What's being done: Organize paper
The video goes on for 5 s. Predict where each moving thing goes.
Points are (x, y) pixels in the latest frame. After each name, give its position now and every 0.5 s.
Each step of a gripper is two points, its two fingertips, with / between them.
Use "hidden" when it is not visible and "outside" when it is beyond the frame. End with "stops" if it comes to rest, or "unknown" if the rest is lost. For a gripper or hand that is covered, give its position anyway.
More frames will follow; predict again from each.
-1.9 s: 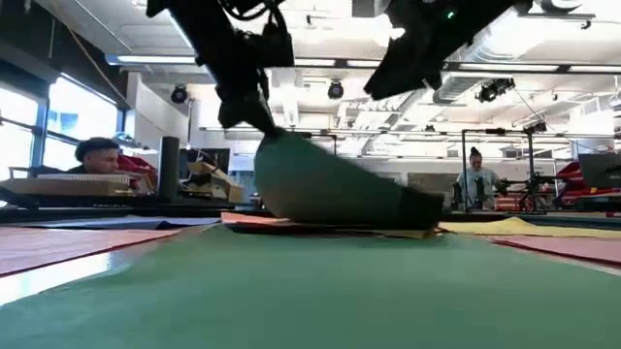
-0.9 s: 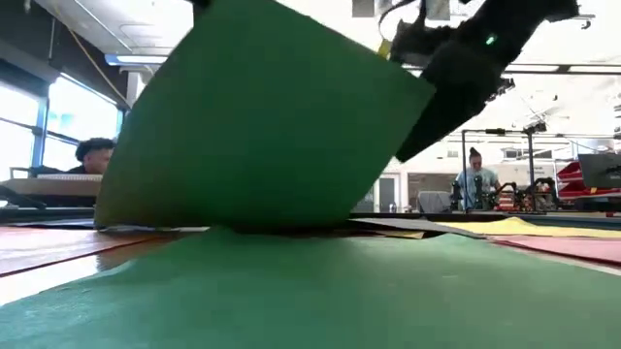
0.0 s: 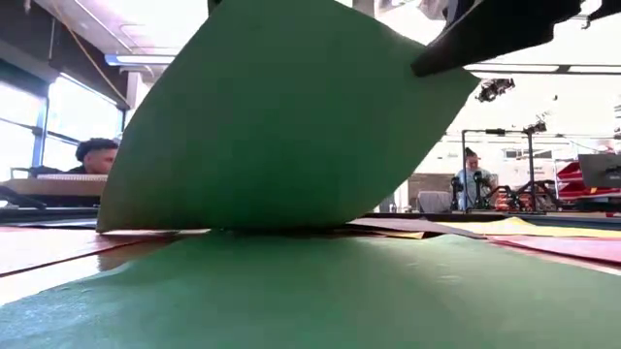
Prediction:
green paper sheet: (277, 121) (282, 122) (328, 130) (365, 135) (374, 132) (376, 131) (366, 131) (346, 131) (333, 132) (325, 135) (314, 144)
left gripper: (213, 4)/(221, 0) (210, 6)/(218, 2) (168, 33)/(175, 23) (136, 49)/(143, 36) (145, 18)/(153, 14) (152, 0)/(161, 0) (136, 0)/(146, 0) (85, 0)/(95, 0) (52, 6)/(62, 2) (40, 31)/(51, 17) (5, 78)/(10, 63)
right gripper: (419, 60)/(414, 73) (426, 74)/(423, 83) (521, 52)/(519, 63) (598, 34)/(597, 47) outside outside outside (617, 85)/(615, 97) outside outside outside

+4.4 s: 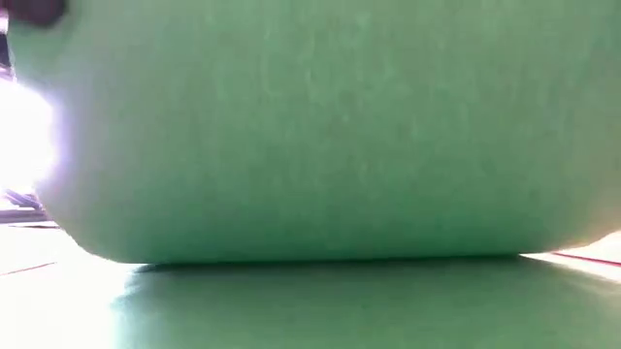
green paper sheet: (328, 134) (315, 141) (303, 189) (303, 257) (320, 271) (320, 271) (320, 271) (320, 271) (320, 271) (322, 271) (328, 268)
left gripper: (49, 19)/(60, 6) (8, 76)/(15, 63) (14, 75)/(18, 56) (30, 65)/(42, 48) (19, 106)/(29, 93) (5, 207)/(8, 198) (27, 247)/(30, 239) (73, 246)/(81, 237) (121, 244)/(133, 235) (171, 238)/(183, 232) (187, 230)/(199, 223)
right gripper: outside outside outside (599, 44)/(609, 58) (603, 90)/(610, 101) (616, 202)/(618, 209) (614, 253)/(618, 257) (603, 261)/(613, 266) (579, 266)/(595, 270) (513, 248)/(527, 252) (485, 228)/(494, 233)

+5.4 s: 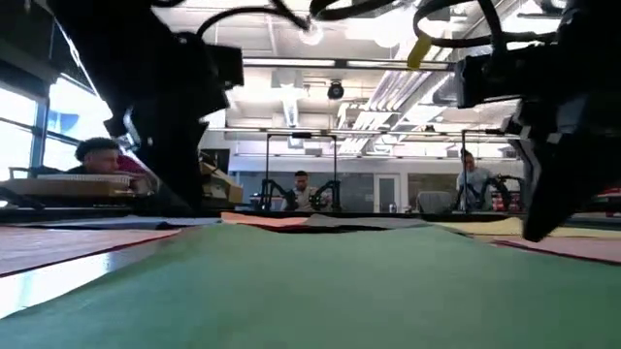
left gripper: (188, 217)/(199, 212) (150, 241)/(165, 234) (111, 265)/(131, 256) (73, 289)/(97, 277) (47, 290)/(62, 279) (21, 290)/(28, 281) (0, 291)/(0, 284) (0, 293)/(0, 286) stops
right gripper: (524, 238)/(536, 242) (556, 249)/(564, 254) (587, 261)/(593, 266) (619, 273)/(619, 278) (619, 276)/(619, 281) (619, 279)/(619, 284) stops

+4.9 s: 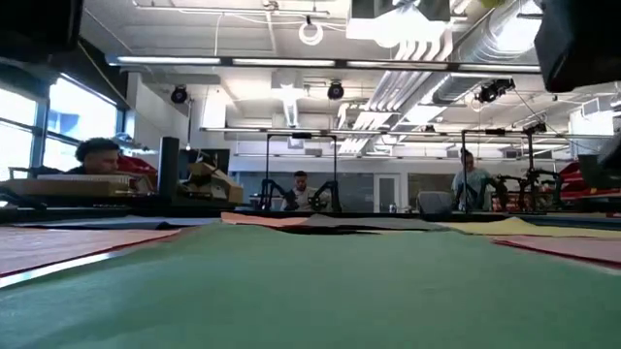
left gripper: (0, 296)/(0, 289) (0, 301)/(0, 293) (0, 300)/(0, 293) (0, 286)/(0, 279) (8, 239)/(11, 233) (72, 222)/(84, 217) (159, 234)/(169, 230) (181, 232)/(192, 229) (186, 231)/(198, 227) (192, 226)/(202, 222) (212, 187)/(219, 183)
right gripper: (619, 281)/(619, 286) (619, 286)/(619, 291) (619, 286)/(619, 291) (616, 271)/(619, 277) (582, 236)/(595, 241) (493, 223)/(505, 227) (454, 238)/(466, 243) (447, 235)/(460, 239) (444, 233)/(457, 237) (459, 235)/(473, 240) (460, 214)/(470, 220)

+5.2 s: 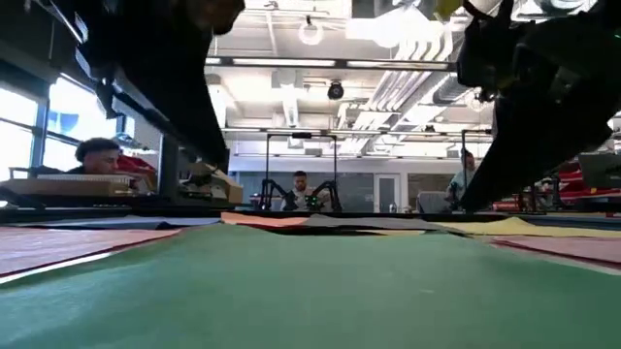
yellow paper sheet: (406, 233) (406, 233) (406, 233) (406, 233) (405, 232) (401, 228) (391, 224) (396, 228) (396, 230) (386, 218) (402, 198)
dark gray paper sheet: (369, 223) (369, 223) (369, 223) (369, 223) (368, 223) (365, 221) (358, 219) (362, 221) (363, 222) (352, 216) (341, 196)
left gripper: (219, 172)/(226, 167) (208, 202)/(220, 194) (196, 215)/(210, 206) (204, 177)/(215, 170) (208, 165)/(216, 159) (208, 167)/(216, 160) (208, 167)/(217, 160) (209, 166)/(218, 159) (210, 166)/(218, 159) (211, 165)/(219, 158) (228, 155)/(237, 146)
right gripper: (461, 206)/(470, 212) (460, 245)/(472, 254) (457, 219)/(468, 228) (441, 187)/(453, 198) (419, 203)/(434, 220) (393, 209)/(408, 229) (384, 203)/(389, 211) (395, 213)/(401, 225) (399, 218)/(407, 233) (386, 202)/(394, 217) (401, 152)/(399, 162)

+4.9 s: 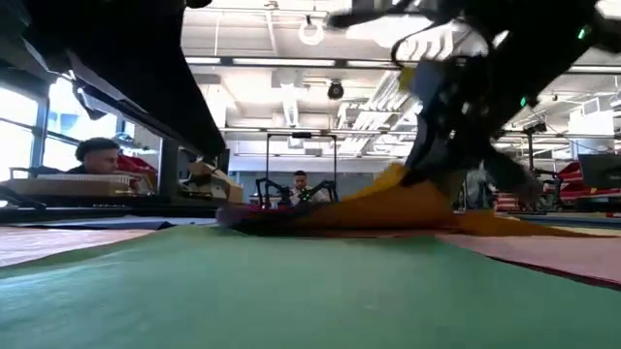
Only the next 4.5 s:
yellow paper sheet: (408, 207) (396, 168) (402, 151) (408, 151) (407, 151) (401, 135) (371, 88) (334, 42) (341, 19) (389, 32)
dark gray paper sheet: (342, 207) (360, 170) (388, 148) (399, 141) (401, 143) (383, 167) (358, 211) (362, 219) (359, 219) (359, 225)
left gripper: (215, 160)/(224, 152) (291, 123)/(301, 115) (329, 83)/(341, 75) (337, 67)/(358, 51) (344, 94)/(362, 87) (326, 77)/(336, 79) (287, 6)/(297, 5) (277, 0)/(286, 0) outside outside
right gripper: (403, 174)/(402, 185) (406, 76)/(402, 85) (417, 45)/(412, 53) (422, 50)/(417, 59) (425, 54)/(420, 62) (439, 82)/(443, 94) (446, 158)/(468, 174) (406, 204)/(428, 213) (410, 171)/(426, 179) (553, 178)/(559, 185)

